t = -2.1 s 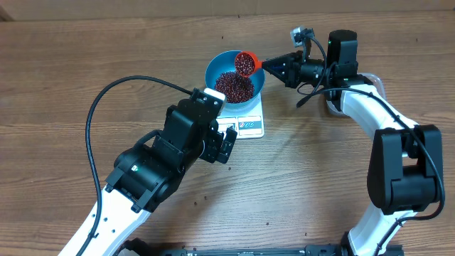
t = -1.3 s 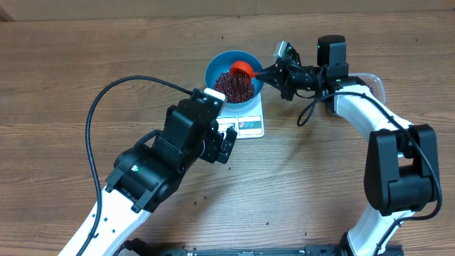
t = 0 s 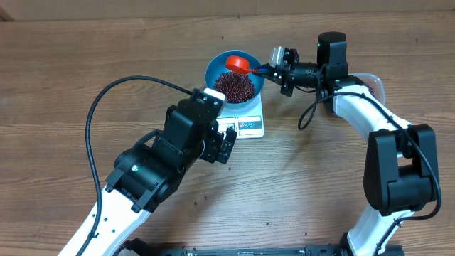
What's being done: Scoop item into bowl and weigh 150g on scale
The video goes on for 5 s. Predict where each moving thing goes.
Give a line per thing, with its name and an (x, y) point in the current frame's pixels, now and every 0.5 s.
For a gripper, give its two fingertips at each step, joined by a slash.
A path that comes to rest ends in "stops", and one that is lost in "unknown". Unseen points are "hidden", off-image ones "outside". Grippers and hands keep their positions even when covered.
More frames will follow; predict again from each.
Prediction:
red measuring scoop: (240, 65) (281, 71) (322, 77) (363, 83) (384, 91) (357, 88) hidden hidden (358, 102) (348, 98) (341, 95)
robot's right gripper: (255, 70)/(255, 70) (268, 52)/(268, 52) (343, 57)/(343, 57) (381, 90)/(381, 90) (399, 95)/(399, 95) (363, 88)/(363, 88) (372, 89)/(372, 89) (367, 93)/(368, 93) (359, 96)/(359, 96) (347, 94)/(347, 94) (340, 94)/(340, 94)

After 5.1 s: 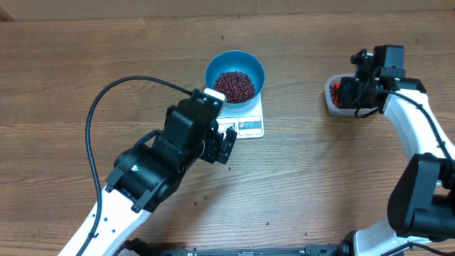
red measuring scoop: (340, 95) (350, 97) (353, 91) (363, 97) (360, 98) (355, 97) (350, 95) (345, 93) (342, 91) (343, 89) (351, 88)
robot's right gripper: (340, 93)/(340, 93) (357, 95)/(357, 95) (366, 92)/(366, 92) (375, 99)/(375, 99) (371, 102)/(371, 102) (357, 101)/(358, 101) (353, 99)/(353, 99) (352, 96)/(352, 96) (350, 93)/(350, 93) (354, 92)/(354, 92) (368, 93)/(368, 94)

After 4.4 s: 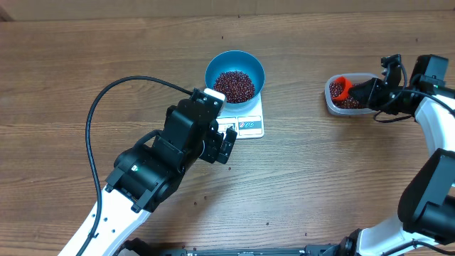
red measuring scoop: (341, 89) (349, 88) (349, 84) (328, 76) (291, 69) (264, 67) (247, 69) stops
robot's right gripper: (351, 92)/(351, 92) (366, 94)/(367, 95) (364, 89)/(365, 89) (344, 81)/(344, 81) (308, 74)/(308, 74) (278, 69)/(279, 70) (262, 70)/(262, 70) (257, 71)/(257, 71) (258, 71)/(258, 71) (258, 74)/(258, 74) (258, 75)/(258, 75)

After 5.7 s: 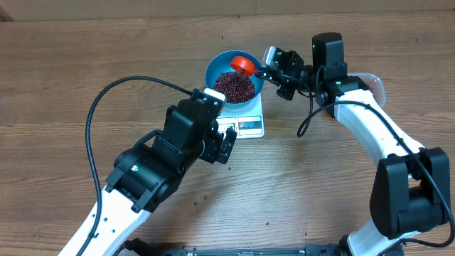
red measuring scoop: (245, 66) (243, 65) (257, 63) (305, 56) (354, 48) (357, 70) (357, 95) (355, 100) (354, 98) (351, 97) (343, 96)
robot's right gripper: (258, 72)/(258, 72) (257, 71)/(257, 71) (253, 67)/(253, 67) (310, 44)/(310, 44) (365, 55)/(365, 55) (383, 81)/(383, 81) (365, 97)/(365, 97) (352, 93)/(353, 93) (354, 98)/(354, 98) (353, 99)/(353, 99) (342, 97)/(342, 97)

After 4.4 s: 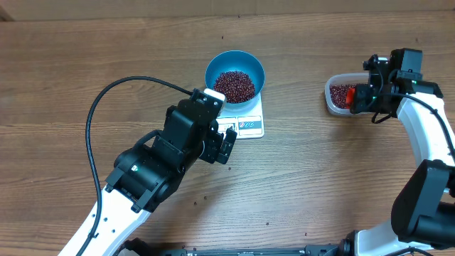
red measuring scoop: (352, 97) (344, 96) (339, 95) (340, 95) (343, 94) (350, 93) (349, 88) (344, 83) (323, 78) (293, 71) (263, 65)
robot's right gripper: (355, 99)/(355, 99) (343, 98)/(343, 98) (341, 94)/(341, 94) (345, 94)/(345, 94) (349, 96)/(349, 96) (364, 96)/(364, 96) (365, 93)/(365, 93) (362, 89)/(362, 89) (341, 83)/(341, 83) (317, 75)/(317, 75) (281, 68)/(281, 68)

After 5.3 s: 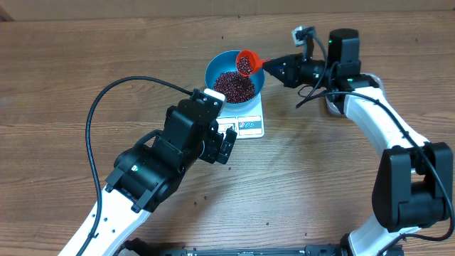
red measuring scoop: (250, 63) (248, 63) (249, 65) (250, 67) (250, 68) (249, 68) (247, 75) stops
robot's right gripper: (265, 66)/(265, 66) (263, 68)/(263, 68) (263, 70)/(263, 70) (263, 71)/(263, 71) (263, 72)/(263, 72) (263, 72)/(263, 72) (261, 78)/(261, 78) stops

